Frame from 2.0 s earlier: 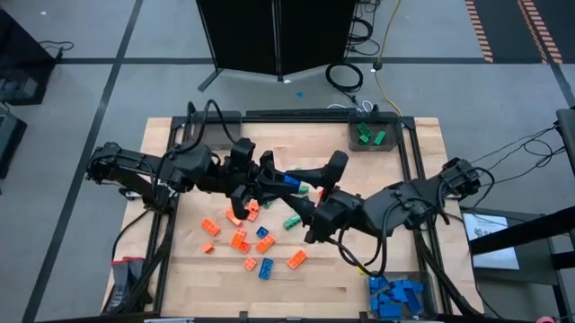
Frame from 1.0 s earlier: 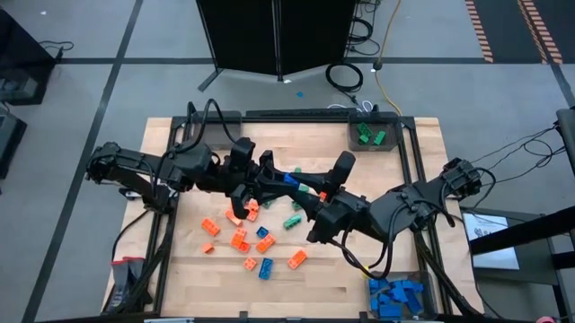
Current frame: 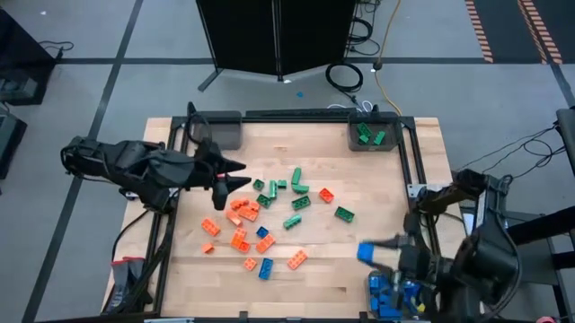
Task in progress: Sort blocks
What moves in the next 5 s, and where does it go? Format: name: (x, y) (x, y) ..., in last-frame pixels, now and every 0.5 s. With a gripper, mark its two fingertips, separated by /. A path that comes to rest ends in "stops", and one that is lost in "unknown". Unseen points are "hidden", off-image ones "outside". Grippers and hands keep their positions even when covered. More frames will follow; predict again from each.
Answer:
blue block: (366, 252) (386, 301) hidden (394, 295) (394, 295) (394, 295) (394, 295) hidden hidden hidden hidden
robot's left gripper: (246, 166)/(252, 178) (259, 188)/(265, 200) (266, 196)/(272, 209) (266, 199)/(272, 211) (260, 199)/(265, 213) (267, 208)/(270, 222) (261, 222)/(255, 235) (266, 225)/(261, 237) (262, 223)/(257, 235) (266, 223)/(261, 233) (266, 218)/(264, 225)
robot's right gripper: (359, 256)/(362, 245) (410, 321)/(413, 312) (410, 296)/(415, 289) (415, 298)/(419, 292) (404, 297)/(417, 280) (397, 306)/(406, 288) (382, 297)/(387, 276) (381, 294)/(387, 273) (381, 292)/(388, 271) (377, 286)/(385, 267) (369, 280)/(377, 260)

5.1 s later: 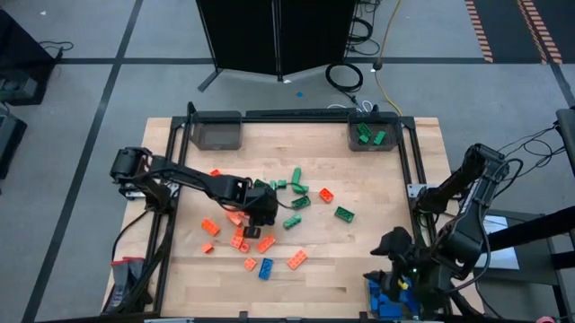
small blue block: hidden (289, 189) (288, 179) (287, 172) (287, 172) (287, 171) (299, 185) (343, 234) (388, 282) (390, 287) (385, 284)
robot's left gripper: (269, 214)/(268, 221) (288, 195)/(288, 202) (287, 179)/(285, 185) (287, 172)/(284, 178) (287, 171)/(284, 177) (287, 170)/(284, 176) (283, 167)/(277, 179) (263, 173)/(265, 186) (262, 192)/(263, 205) (272, 206)/(275, 220) (272, 212)/(274, 226)
robot's right gripper: (364, 274)/(370, 253) (334, 243)/(341, 218) (318, 200)/(327, 170) (292, 187)/(300, 159) (282, 180)/(289, 154) (284, 172)/(287, 163) (295, 171)/(298, 162) (352, 241)/(353, 232) (409, 317)/(410, 307) (418, 299)/(420, 290) (412, 295)/(415, 278)

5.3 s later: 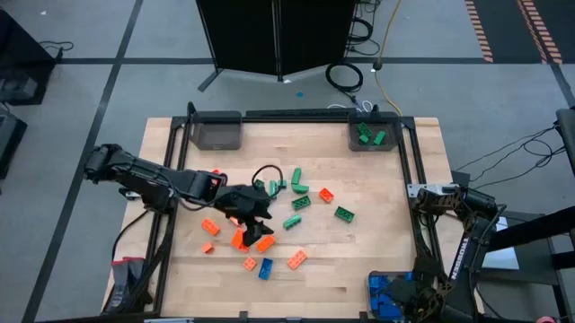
long blue block: (266, 268) (266, 268) hidden hidden (266, 268) (266, 268) (267, 268) (273, 259) (286, 238) (298, 228) (305, 240)
robot's left gripper: (270, 218)/(273, 232) (262, 248)/(270, 259) (264, 256)/(274, 265) (260, 253)/(271, 264) (261, 257)/(273, 266) (261, 262)/(273, 271) (260, 267)/(271, 276) (262, 270)/(267, 275) (285, 239)/(290, 246) (302, 219)/(305, 229) (309, 239)/(309, 250)
robot's right gripper: (411, 295)/(414, 279) (406, 293)/(411, 278) (406, 293)/(411, 278) (402, 295)/(408, 280) (402, 295)/(408, 281) (401, 297)/(407, 282) (401, 298)/(407, 283) (398, 295)/(404, 280) (344, 255)/(352, 240) (345, 225)/(355, 206) (331, 216)/(338, 196)

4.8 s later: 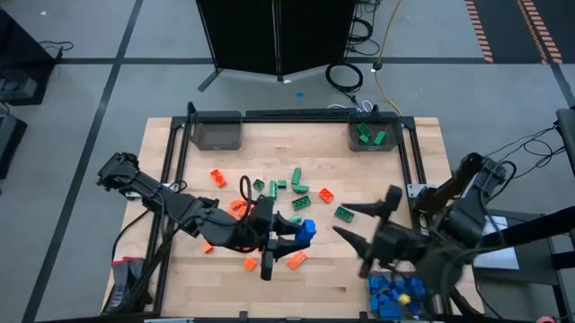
long blue block: (305, 231) (304, 249) (299, 257) (297, 260) (294, 264) (293, 266) (294, 269) (331, 271) (381, 282) hidden hidden
robot's left gripper: (309, 230)/(310, 240) (306, 253)/(304, 264) (301, 256)/(298, 265) (297, 262)/(294, 270) (295, 265)/(291, 273) (293, 267)/(289, 276) (286, 275)/(277, 289) (266, 257)/(263, 272) (268, 244)/(267, 261) stops
robot's right gripper: (334, 225)/(342, 204) (329, 243)/(330, 222) (317, 274)/(314, 253) (307, 273)/(302, 251) (299, 273)/(294, 256) (298, 269)/(296, 262) (298, 269)/(296, 261) (336, 274)/(335, 267) (398, 297)/(397, 291) (390, 292)/(389, 286) (393, 295)/(392, 289)

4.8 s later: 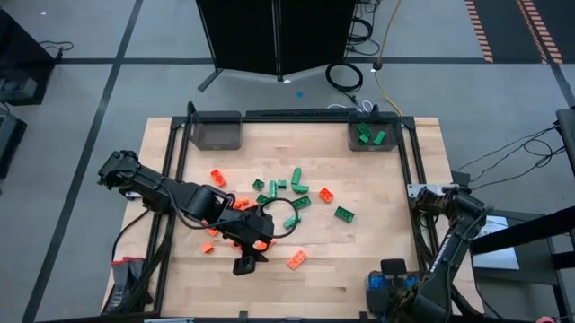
wide green block: (344, 214) (344, 214) (344, 214) (344, 214) (344, 214) (344, 214) (345, 214) hidden hidden (367, 130) (367, 131)
robot's left gripper: (269, 243)/(268, 260) (270, 241)/(268, 258) (264, 223)/(268, 239) (241, 191)/(245, 206) (229, 186)/(233, 195) (229, 185)/(233, 195) (222, 181)/(227, 191) (214, 170)/(218, 179) (213, 165)/(218, 173) stops
robot's right gripper: (389, 296)/(389, 289) (391, 297)/(390, 284) (369, 249)/(375, 235) (352, 211)/(358, 197) (346, 220)/(350, 205) (338, 216)/(344, 200) (340, 212)/(342, 207) (329, 162)/(334, 159) (362, 119)/(369, 119) (373, 120)/(382, 120) (338, 126)/(347, 125)

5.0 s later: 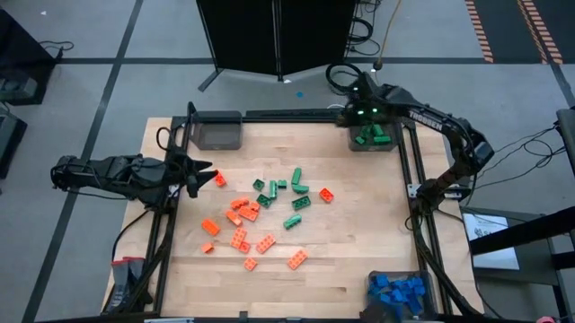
short green block: (300, 188) (300, 188) (300, 188) (300, 188) hidden hidden hidden (373, 132) (373, 131) (374, 131) hidden
long narrow green block: (296, 176) (296, 176) (296, 176) (296, 174) (296, 159) stops
robot's right gripper: (338, 126)/(347, 125) (300, 174)/(304, 165) (298, 191)/(302, 180) (302, 185)/(304, 182) (318, 166)/(320, 162) (377, 137)/(380, 136) (383, 136)/(387, 136) (381, 135)/(388, 134) (379, 136)/(383, 135) (326, 109)/(328, 109) (300, 145)/(308, 140)

